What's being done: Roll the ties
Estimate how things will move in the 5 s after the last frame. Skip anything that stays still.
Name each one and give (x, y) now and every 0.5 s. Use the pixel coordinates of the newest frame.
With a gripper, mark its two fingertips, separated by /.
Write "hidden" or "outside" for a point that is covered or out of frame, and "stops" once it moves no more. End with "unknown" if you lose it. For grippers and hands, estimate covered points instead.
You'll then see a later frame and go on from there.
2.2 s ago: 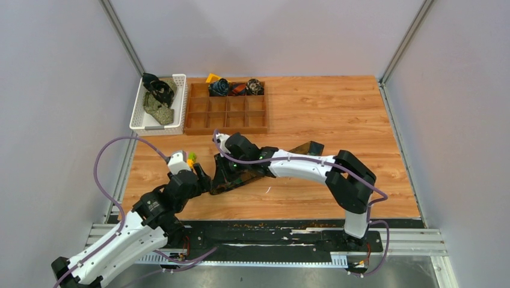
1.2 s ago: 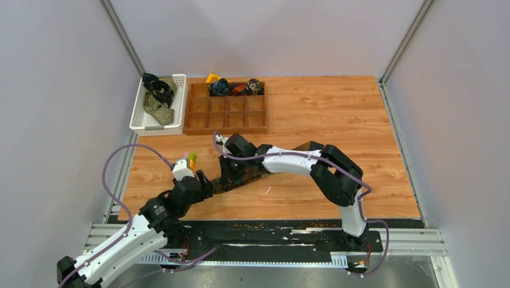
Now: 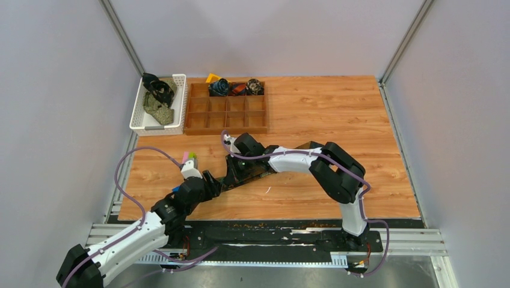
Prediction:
robot's left gripper: (211, 186)/(221, 183) (216, 182)/(220, 181) (215, 180)/(218, 180) (209, 180)/(212, 180) (205, 182)/(209, 181) (204, 180)/(208, 180) (205, 178)/(209, 179) (209, 177)/(213, 177) (222, 175)/(227, 177) (226, 174)/(237, 177) (219, 168)/(231, 169)
robot's right gripper: (227, 182)/(227, 182) (227, 181)/(228, 181) (227, 175)/(228, 175) (223, 174)/(224, 174) (217, 182)/(218, 181) (213, 183)/(214, 182) (225, 181)/(226, 181) (252, 161)/(253, 161) (258, 164)/(260, 163) stops

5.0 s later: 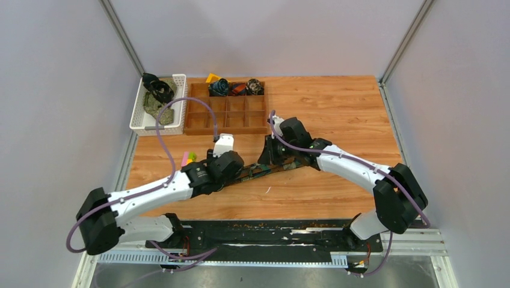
robot's left gripper: (218, 167)/(230, 169) (198, 169)/(219, 169) (195, 178)/(214, 175) (196, 181)/(214, 178) (196, 183)/(213, 179) (195, 184)/(213, 180) (199, 182)/(217, 178) (207, 182)/(219, 177) (212, 181)/(221, 177) (216, 180)/(221, 178) (218, 178)/(222, 177)
robot's right gripper: (258, 162)/(260, 161) (248, 158)/(249, 158) (234, 164)/(235, 163) (228, 170)/(230, 169) (221, 173)/(223, 172) (223, 175)/(224, 175) (226, 176)/(227, 175) (227, 175)/(228, 174) (227, 175)/(228, 175) (227, 175)/(228, 175) (230, 172)/(232, 171)

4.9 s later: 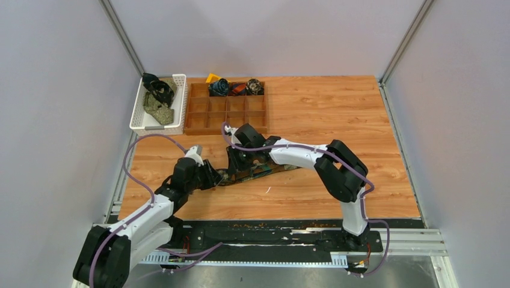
robot's left gripper: (218, 178)/(222, 177) (211, 177)/(215, 177) (206, 176)/(211, 175) (205, 173)/(210, 174) (208, 170)/(212, 171) (219, 168)/(223, 170) (226, 168)/(236, 173) (224, 167)/(238, 170) (198, 170)/(212, 169) (196, 174)/(208, 170) (201, 174)/(213, 171)
robot's right gripper: (229, 173)/(231, 172) (242, 172)/(248, 170) (246, 166)/(259, 162) (254, 162)/(273, 156) (264, 156)/(284, 153) (275, 148)/(295, 148) (275, 147)/(296, 147) (271, 148)/(289, 148) (243, 159)/(253, 157) (221, 165)/(226, 163) (226, 167)/(230, 166)

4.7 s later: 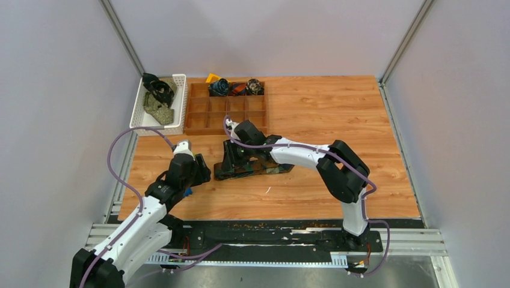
dark patterned tie: (253, 168) (253, 168) (253, 168) (253, 168) (253, 168) (250, 169) (246, 170) (241, 170) stops
robot's left gripper: (197, 174)/(209, 171) (204, 173)/(217, 170) (211, 171)/(223, 168) (215, 171)/(225, 168) (222, 170)/(228, 168) (216, 173)/(222, 171) (206, 174)/(214, 173) (204, 171)/(212, 171) (204, 167)/(212, 169) (212, 165)/(220, 168) (220, 164)/(231, 169)
robot's right gripper: (223, 167)/(227, 166) (228, 167)/(232, 166) (231, 167)/(233, 167) (232, 167)/(234, 167) (234, 168)/(236, 167) (233, 166)/(236, 166) (232, 171)/(235, 170) (255, 156)/(263, 154) (269, 154)/(279, 153) stops

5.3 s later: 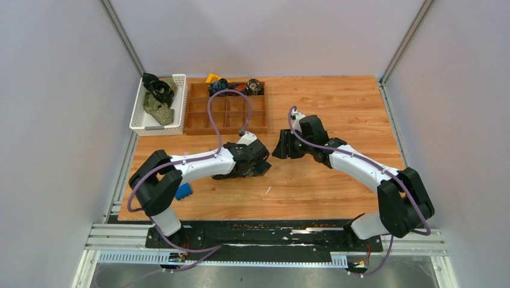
robot's left gripper: (223, 165)/(236, 169) (207, 163)/(227, 166) (187, 170)/(207, 167) (188, 172)/(208, 169) (193, 170)/(212, 166) (204, 170)/(221, 167) (211, 169)/(226, 165) (218, 168)/(228, 165) (219, 168)/(226, 166) (217, 169)/(224, 168) (213, 167)/(220, 167)
robot's right gripper: (273, 154)/(282, 153) (264, 157)/(272, 156) (227, 154)/(233, 153) (222, 162)/(226, 162) (225, 164)/(229, 164) (228, 165)/(231, 165) (229, 166)/(232, 165) (231, 166)/(234, 166) (236, 165)/(239, 165) (248, 156)/(253, 155) (258, 158)/(265, 156)

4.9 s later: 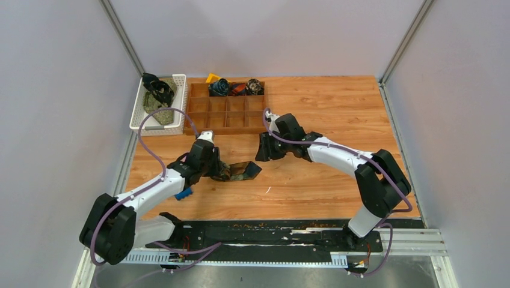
robot's left gripper: (213, 168)/(221, 167) (211, 164)/(220, 165) (214, 162)/(223, 165) (224, 162)/(233, 167) (228, 162)/(242, 168) (224, 162)/(241, 166) (207, 166)/(217, 166) (215, 166)/(224, 167) (220, 167)/(229, 167) stops
robot's right gripper: (257, 158)/(264, 157) (261, 157)/(270, 155) (264, 156)/(274, 155) (269, 154)/(279, 153) (270, 153)/(279, 152) (269, 153)/(278, 152) (258, 157)/(269, 157) (249, 163)/(260, 164) (242, 165)/(252, 167) (239, 167)/(248, 168) (236, 165)/(243, 167)

